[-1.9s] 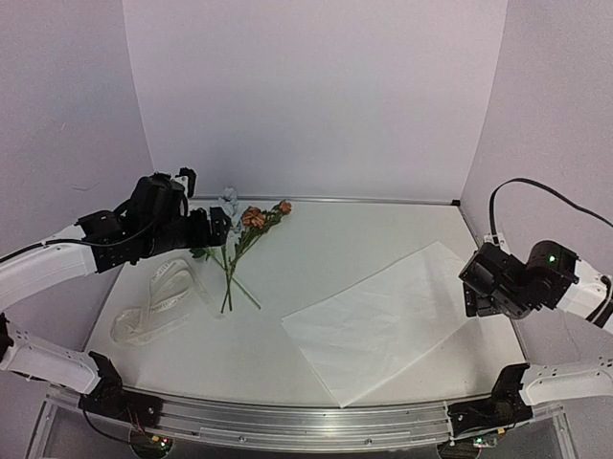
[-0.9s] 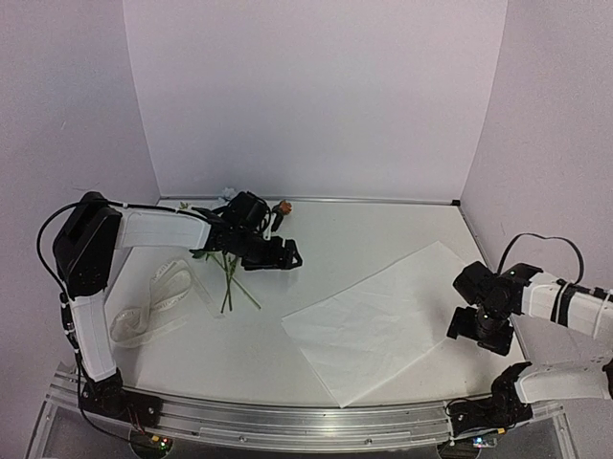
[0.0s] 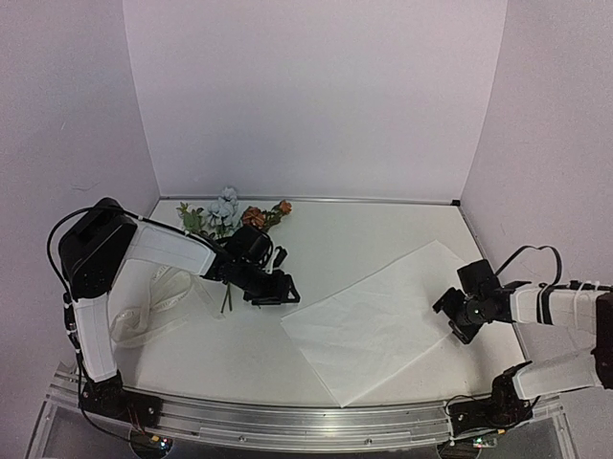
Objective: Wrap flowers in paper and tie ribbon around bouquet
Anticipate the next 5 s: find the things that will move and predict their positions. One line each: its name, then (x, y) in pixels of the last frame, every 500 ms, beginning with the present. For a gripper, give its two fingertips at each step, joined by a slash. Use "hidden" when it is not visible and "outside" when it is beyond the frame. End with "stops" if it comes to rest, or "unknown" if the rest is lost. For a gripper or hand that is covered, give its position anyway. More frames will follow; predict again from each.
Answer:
white wrapping paper: (379, 317) (357, 309) (346, 303) (346, 302) (349, 302) (352, 301) (350, 296) (347, 291) (331, 282) (321, 278) (321, 283)
left gripper: (294, 288)/(300, 300) (280, 302)/(285, 313) (265, 307)/(270, 317) (263, 309)/(267, 321) (271, 316)/(274, 326) (279, 322)/(282, 332) (284, 321)/(286, 329) (288, 319)/(290, 326) (295, 307)/(295, 313) (293, 306)/(293, 312) (293, 312)/(293, 317)
right gripper: (435, 309)/(453, 331) (413, 301)/(426, 312) (400, 295)/(416, 305) (392, 298)/(412, 311) (384, 307)/(404, 322) (376, 317)/(397, 334) (371, 312)/(391, 330) (366, 308)/(387, 326) (343, 295)/(367, 311) (336, 293)/(366, 306) (324, 324)/(343, 331)

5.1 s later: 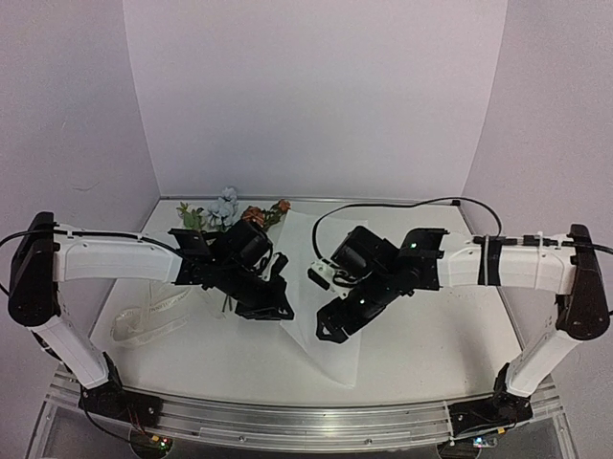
white wrapping paper: (322, 285) (321, 285) (321, 284) (319, 283) (320, 284) (320, 284) (319, 283) (319, 280) (322, 276) (319, 270) (315, 265)
left gripper: (293, 314)/(293, 318) (290, 315)/(290, 319) (288, 314)/(288, 318) (287, 311)/(287, 316) (288, 312)/(288, 317) (279, 310)/(273, 317) (262, 304)/(245, 317) (261, 299)/(245, 313) (269, 294)/(260, 306) (272, 304)/(268, 312) (275, 316)/(274, 319)
right gripper: (319, 335)/(333, 340) (302, 353)/(310, 359) (300, 342)/(306, 351) (300, 342)/(306, 349) (300, 343)/(306, 352) (299, 340)/(305, 351) (300, 333)/(308, 347) (301, 329)/(309, 341) (302, 325)/(308, 332) (289, 308)/(295, 314) (276, 292)/(280, 296)

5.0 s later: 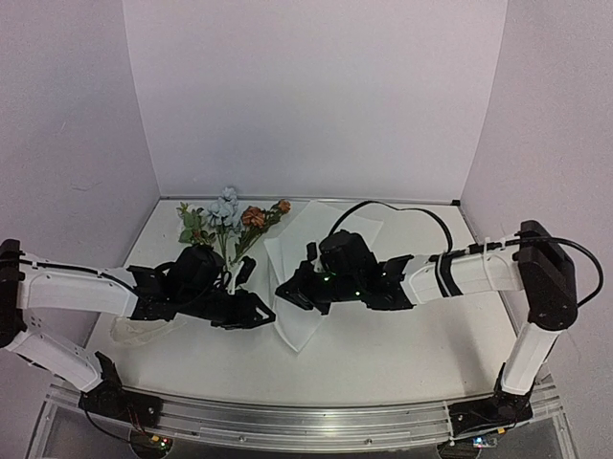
white wrapping paper: (315, 265) (312, 264) (315, 263) (319, 263) (321, 263) (324, 263) (323, 266) (322, 268) (321, 270) (324, 256) (369, 290)
left gripper: (275, 316)/(274, 319) (270, 317)/(269, 321) (272, 311)/(271, 315) (270, 308)/(270, 313) (272, 306)/(270, 312) (277, 304)/(274, 310) (275, 306)/(274, 312) (272, 305)/(272, 310) (267, 301)/(266, 306) (265, 293)/(264, 297) (269, 319)/(269, 324)
right gripper: (276, 292)/(281, 296) (272, 290)/(277, 295) (275, 294)/(279, 299) (283, 299)/(286, 304) (283, 304)/(285, 310) (274, 309)/(276, 317) (272, 304)/(275, 311) (276, 295)/(282, 304) (295, 290)/(301, 303) (331, 300)/(340, 319) (368, 355)/(374, 363)

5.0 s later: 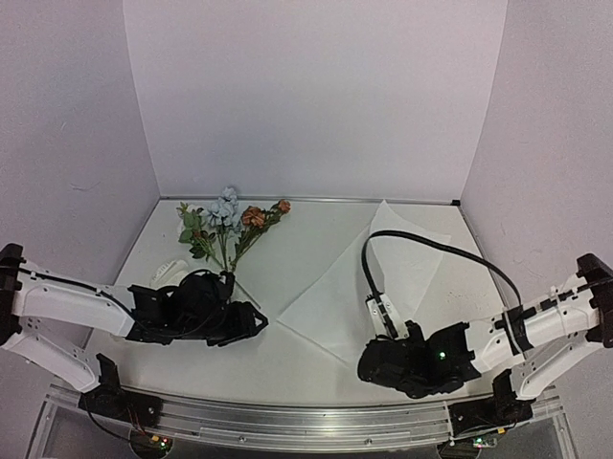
white wrapping paper: (368, 290) (381, 290) (394, 290) (395, 287) (374, 285) (352, 284) (338, 279) (332, 277) (326, 274) stops
left gripper: (267, 319)/(266, 324) (301, 308)/(302, 314) (335, 297)/(337, 304) (343, 294)/(345, 303) (316, 299)/(318, 307) (292, 288)/(294, 296) (273, 272)/(276, 280) (268, 262)/(272, 272) (267, 255)/(271, 265) (284, 261)/(288, 271) (322, 270)/(325, 278)
right gripper: (366, 356)/(372, 363) (396, 346)/(401, 353) (426, 336)/(431, 344) (444, 336)/(445, 346) (433, 340)/(430, 355) (406, 342)/(409, 367) (388, 347)/(399, 377) (382, 327)/(389, 347) (376, 312)/(380, 325) (369, 337)/(374, 351) (379, 335)/(382, 351)

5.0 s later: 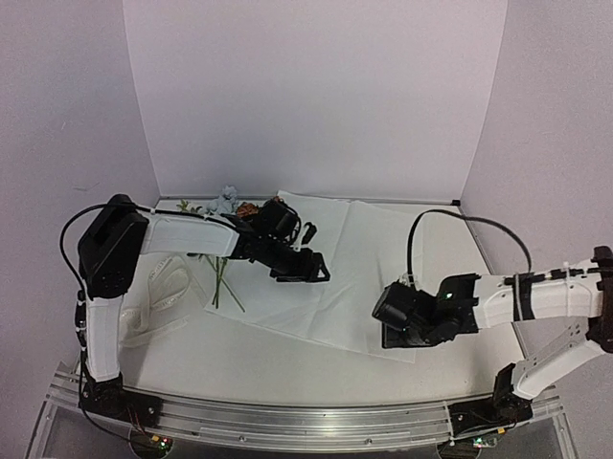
white wrapping paper: (327, 274) (327, 275) (330, 284) (321, 305) (313, 298) (312, 295) (317, 300) (315, 297) (314, 291) stops
left gripper: (327, 271)/(329, 279) (360, 264)/(359, 273) (372, 286)/(366, 296) (356, 316)/(349, 324) (337, 307)/(331, 312) (339, 303)/(333, 308) (335, 302)/(329, 308) (310, 288)/(306, 296) (289, 278)/(287, 287) (268, 268)/(268, 278) (262, 271)/(262, 281)
right gripper: (382, 331)/(384, 347) (422, 312)/(450, 317) (430, 306)/(458, 310) (429, 308)/(457, 310) (422, 310)/(449, 314) (404, 321)/(430, 325) (393, 342)/(412, 346) (385, 346)/(401, 351) (376, 350)/(391, 356) (367, 355)/(380, 361) (342, 366)/(355, 373)

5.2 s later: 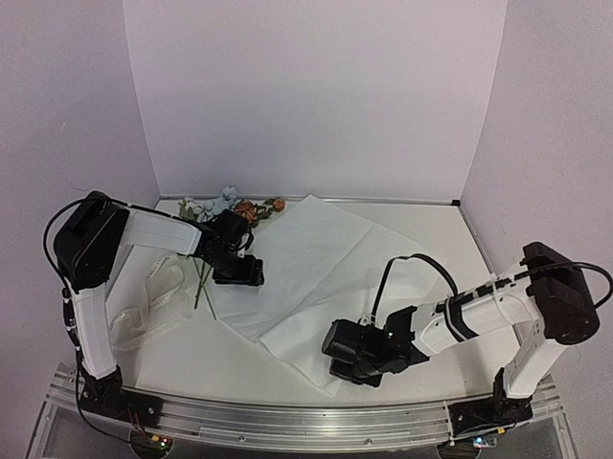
blue flower stem: (215, 232) (215, 232) (215, 232) (215, 232) (215, 232) (216, 225) (217, 215) (249, 187) (294, 188) (314, 206) (323, 224)
orange flower stem: (237, 231) (237, 231) (237, 231) (237, 231) (237, 231) (235, 226) (233, 219) (258, 208) (277, 219) (281, 227) (281, 227)
leafy white flower stem: (195, 244) (195, 244) (195, 244) (195, 244) (196, 244) (200, 232) (205, 215) (236, 185) (281, 187) (303, 207) (312, 226)
left gripper: (262, 274)/(262, 284) (262, 275)/(262, 285) (253, 248)/(252, 259) (219, 260)/(186, 268) (212, 262)/(192, 266) (210, 253)/(199, 255) (210, 240)/(201, 241) (242, 212)/(234, 215) (290, 213)/(282, 217) (314, 226)/(303, 232) (325, 237)/(312, 244)
right gripper: (330, 371)/(343, 379) (344, 374)/(359, 381) (358, 337)/(395, 339) (356, 328)/(391, 328) (356, 331)/(388, 330) (357, 335)/(386, 333) (357, 338)/(385, 336) (348, 333)/(377, 335) (362, 310)/(393, 317) (376, 308)/(407, 316) (381, 320)/(413, 326)

